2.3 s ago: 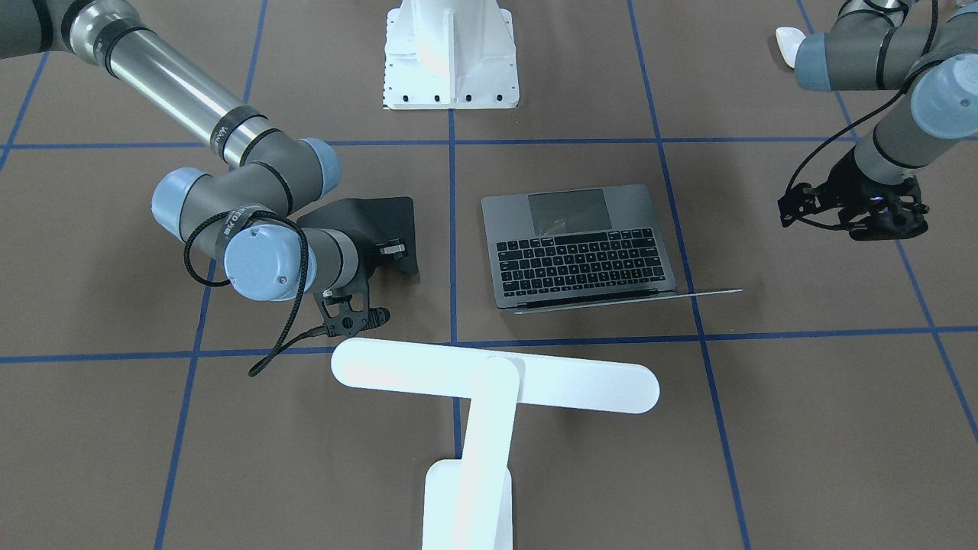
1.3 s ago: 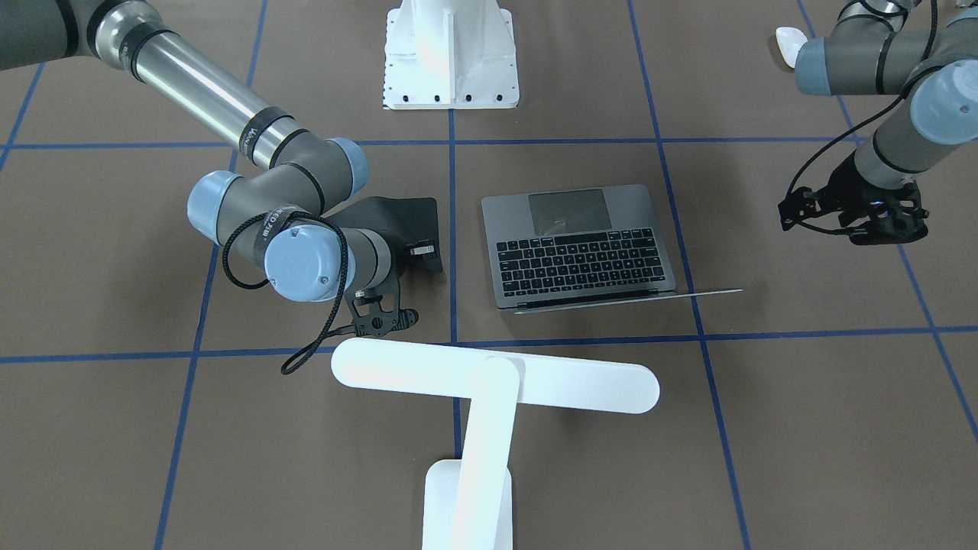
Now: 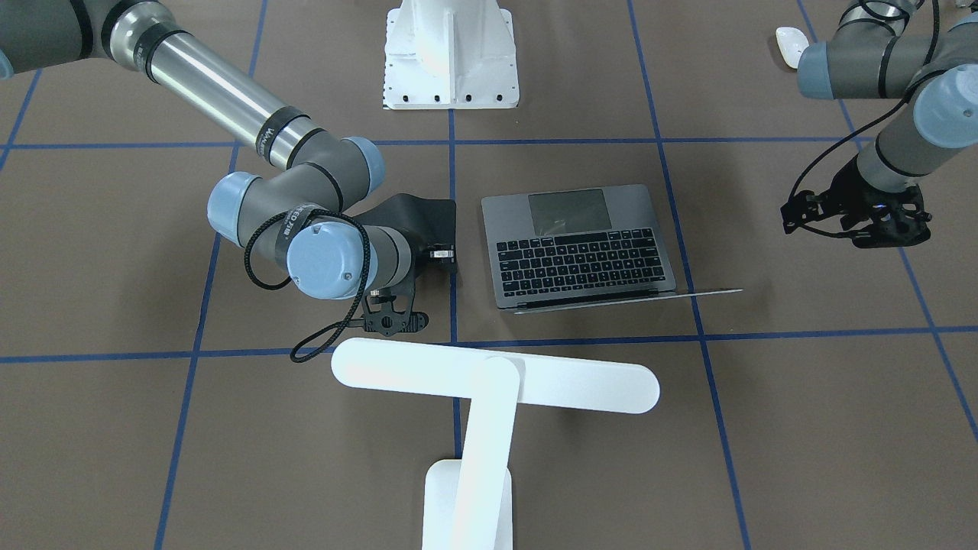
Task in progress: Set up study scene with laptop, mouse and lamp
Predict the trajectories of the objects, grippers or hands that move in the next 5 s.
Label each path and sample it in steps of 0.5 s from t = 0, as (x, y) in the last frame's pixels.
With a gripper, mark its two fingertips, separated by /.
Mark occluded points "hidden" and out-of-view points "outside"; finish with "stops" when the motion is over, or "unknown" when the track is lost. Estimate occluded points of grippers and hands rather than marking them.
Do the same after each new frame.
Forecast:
robot's left gripper: (841, 226)/(788, 228) (841, 226)/(788, 228) (841, 227)/(788, 230) (841, 229)/(788, 232) (842, 234)/(789, 236) (848, 234)/(796, 235) (867, 183)/(816, 185) (890, 134)/(844, 135) (907, 89)/(864, 94) (885, 77)/(843, 86) (847, 78)/(806, 86)
robot's right gripper: (430, 254)/(430, 254) (426, 257)/(425, 257) (433, 260)/(425, 261) (451, 264)/(405, 268) (454, 279)/(402, 286) (430, 304)/(376, 308) (336, 327)/(281, 326) (244, 340)/(189, 338) (200, 337)/(144, 338) (198, 323)/(142, 325) (197, 324)/(140, 326)

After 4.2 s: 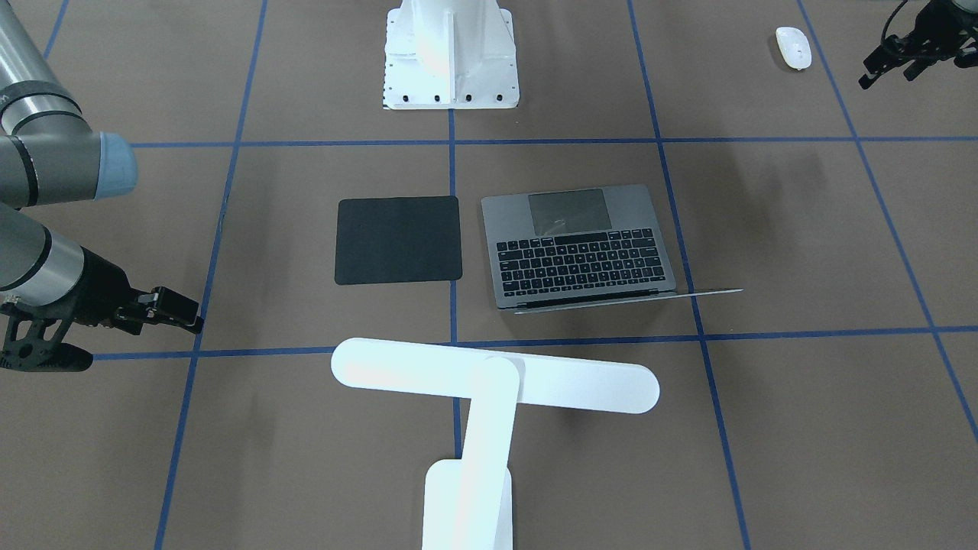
robot's left gripper: (906, 78)/(864, 85) (858, 79)/(817, 88) (846, 73)/(804, 80) (833, 60)/(791, 65) (821, 48)/(779, 52) (825, 43)/(783, 45) (826, 41)/(785, 42) (809, 38)/(769, 40) stops
robot's right gripper: (198, 328)/(142, 330) (198, 324)/(141, 326) (198, 321)/(141, 323) (197, 315)/(140, 317) (199, 313)/(142, 316) (207, 309)/(150, 312) stops

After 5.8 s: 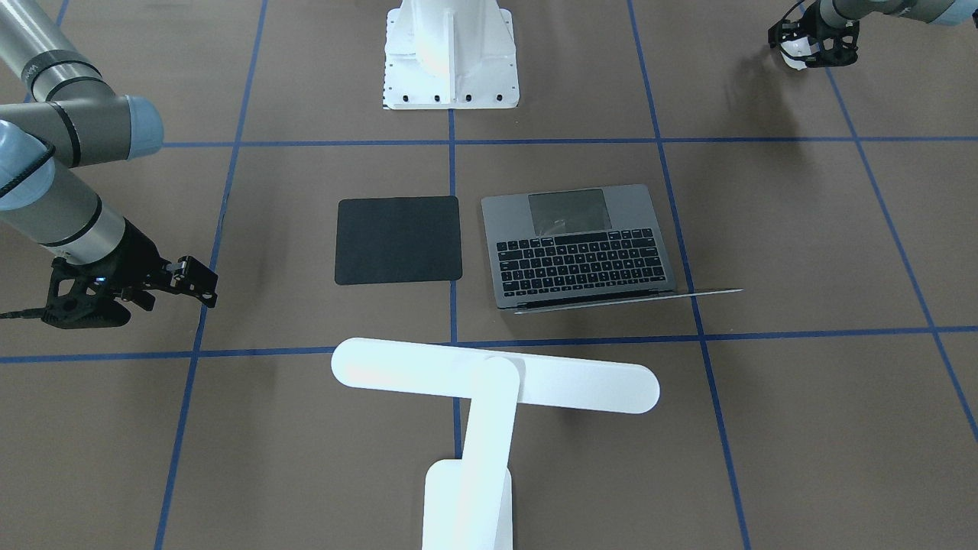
white computer mouse: (793, 47) (786, 39) (779, 30) (765, 24) (723, 33) (681, 41) (644, 47) (610, 52) (562, 69) (514, 102) (471, 142)
robot's left gripper: (809, 40)/(771, 42) (802, 37)/(776, 39) (799, 29)/(775, 29) (769, 13)/(746, 12) (737, 12)/(715, 12) (684, 32)/(661, 33) (640, 46)/(616, 49) (616, 41)/(590, 45) (566, 54)/(536, 59) (515, 98)/(483, 103) (473, 137)/(439, 141)
robot's right gripper: (211, 303)/(154, 306) (209, 299)/(152, 302) (212, 297)/(155, 301) (215, 297)/(158, 300) (220, 295)/(163, 299) (221, 297)/(166, 300) (220, 302)/(165, 304) (219, 304)/(164, 306) (215, 305)/(160, 306) (192, 311)/(136, 310) (135, 320)/(76, 317)

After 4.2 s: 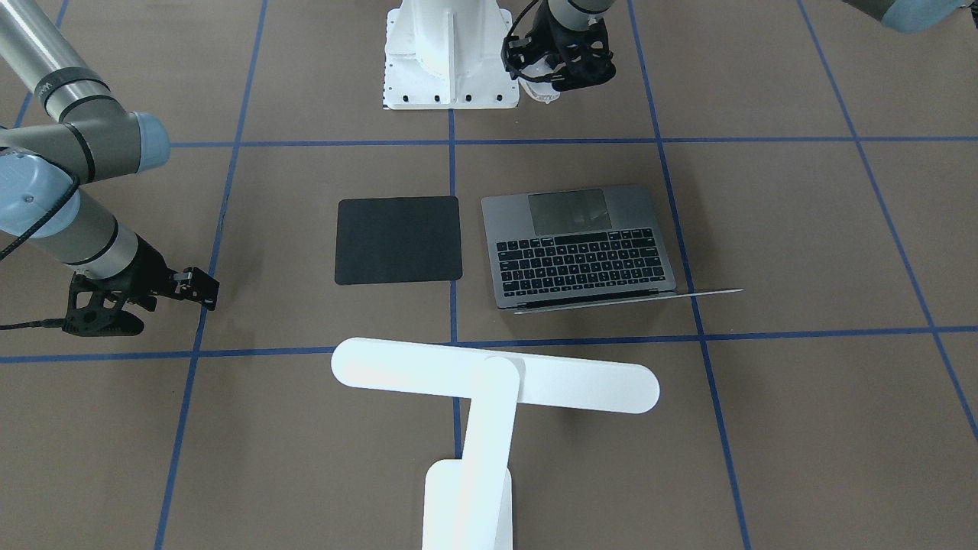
white computer mouse: (538, 79) (494, 120) (451, 160) (424, 191) (417, 212) (409, 233) (406, 242) stops
robot's left gripper: (542, 72)/(511, 77) (495, 116)/(462, 120) (457, 155)/(423, 158) (440, 190)/(405, 193) (433, 216)/(399, 217) (423, 229)/(389, 231) (424, 233)/(391, 235) (425, 231)/(389, 233) (428, 230)/(379, 232) (460, 232)/(405, 233) (564, 222)/(510, 220)
robot's right gripper: (210, 306)/(155, 307) (168, 316)/(112, 314) (105, 319)/(44, 318) (45, 310)/outside (34, 305)/outside (32, 303)/outside (33, 303)/outside (33, 303)/outside (32, 304)/outside (5, 309)/outside outside

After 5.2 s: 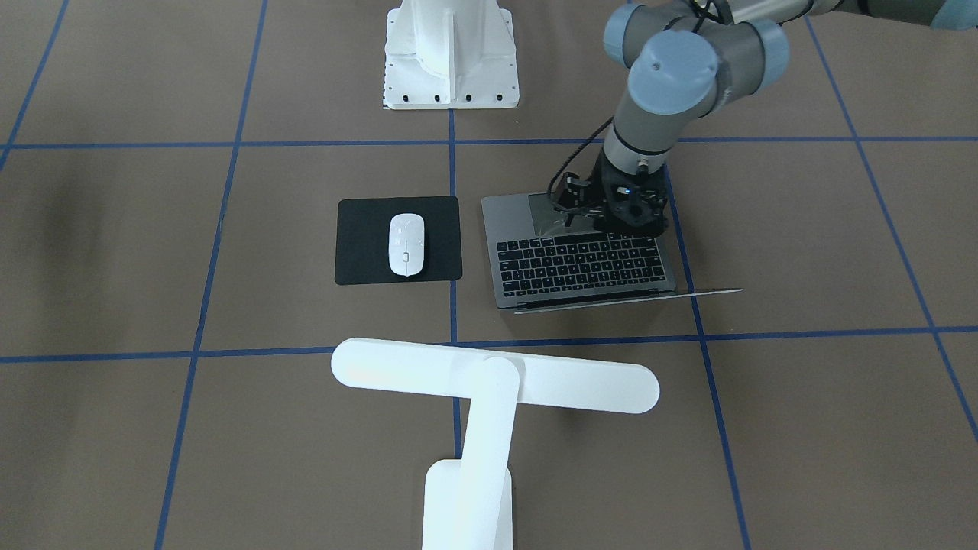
robot's left gripper: (623, 228)/(568, 222) (779, 247)/(719, 239) (943, 260)/(879, 250) outside outside outside outside outside outside stops

